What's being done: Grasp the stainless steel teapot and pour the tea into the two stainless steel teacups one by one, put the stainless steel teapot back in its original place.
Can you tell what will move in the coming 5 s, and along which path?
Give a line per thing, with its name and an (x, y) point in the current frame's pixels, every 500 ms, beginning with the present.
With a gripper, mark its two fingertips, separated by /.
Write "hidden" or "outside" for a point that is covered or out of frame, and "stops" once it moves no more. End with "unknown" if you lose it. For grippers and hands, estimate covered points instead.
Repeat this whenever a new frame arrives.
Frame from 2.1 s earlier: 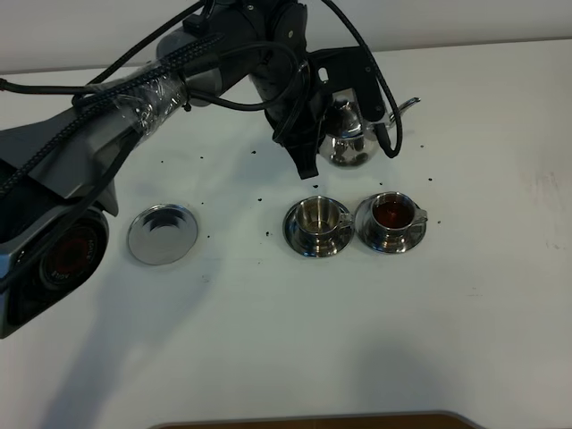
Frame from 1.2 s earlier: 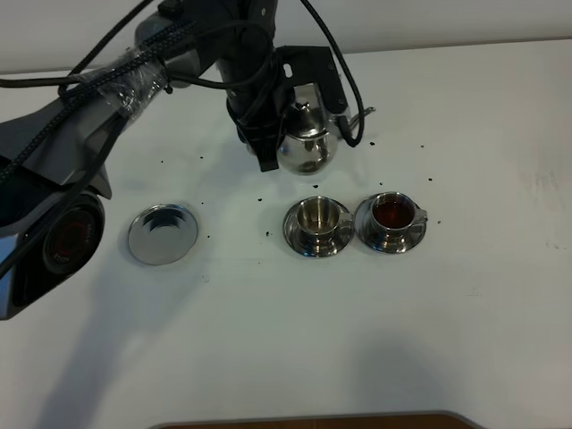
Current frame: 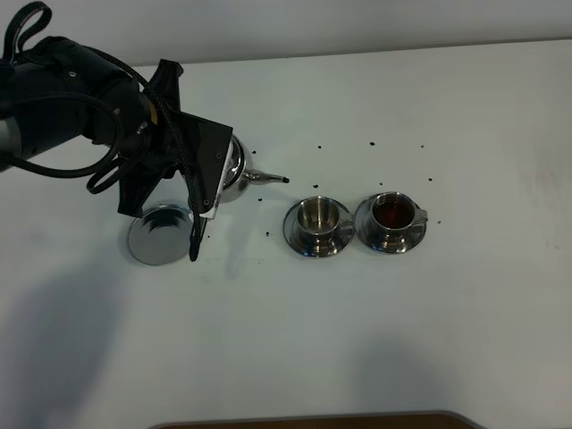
stainless steel teapot: (223, 168) (229, 166) (252, 155) (261, 155) (272, 154) (279, 147) (285, 145) (290, 143) (294, 140) (297, 133) (298, 131)
black robot gripper: (183, 154)/(180, 166) (197, 146)/(190, 158) (223, 129)/(215, 139) (235, 127)/(226, 137) (248, 124)/(238, 133) (259, 117)/(248, 125) (267, 113)/(255, 120) (274, 109)/(262, 115) (281, 105)/(269, 111) (283, 99)/(271, 104) (285, 96)/(273, 101)

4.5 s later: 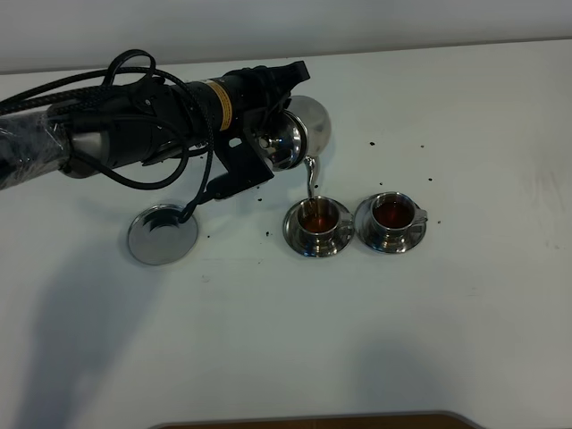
stainless steel teapot: (297, 133) (298, 131) (300, 128) (302, 126) (304, 124) (305, 123) (307, 120) (303, 122) (293, 128) (275, 131) (239, 113)
black robot gripper: (283, 98)/(271, 104) (286, 96)/(273, 101) (288, 93)/(275, 98) (290, 91)/(277, 95) (292, 90)/(279, 94) (293, 89)/(281, 93) (296, 86)/(283, 89) (289, 87)/(277, 92) (277, 95)/(265, 101) (246, 106)/(238, 116) (198, 108)/(198, 121)

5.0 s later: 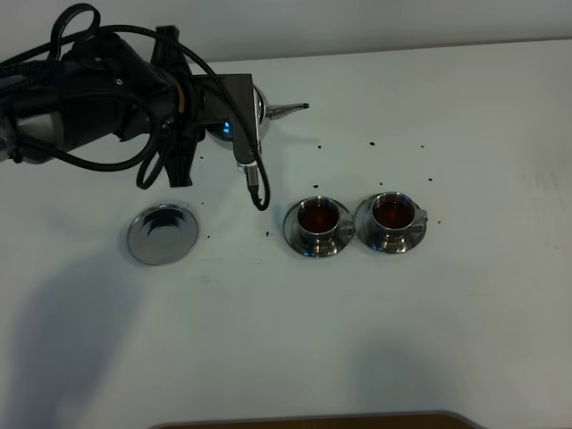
stainless steel teapot: (239, 113) (252, 195) (241, 204) (201, 193) (159, 191) (156, 197) (151, 192) (158, 206) (157, 211) stops
black robot gripper: (198, 108)/(198, 121) (208, 201)/(216, 212) (199, 224)/(209, 232) (167, 229)/(178, 234) (131, 234)/(143, 237) (131, 239)/(144, 242) (129, 237)/(141, 239) (140, 249)/(152, 251) (137, 254)/(149, 256) stops

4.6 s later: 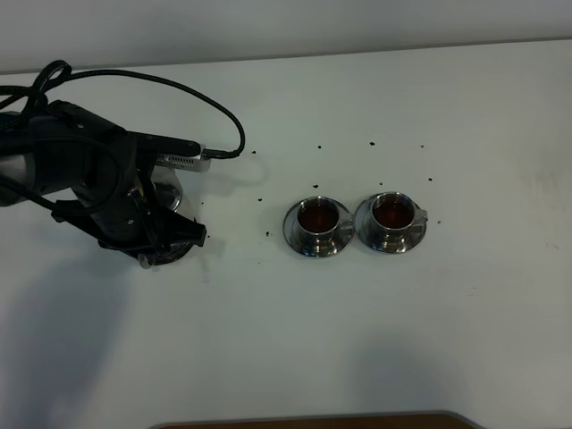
black robot gripper: (139, 255)/(152, 256) (141, 253)/(154, 255) (139, 255)/(152, 256) (125, 255)/(157, 260) (99, 263)/(137, 270) (43, 296)/(86, 305) outside outside outside outside outside

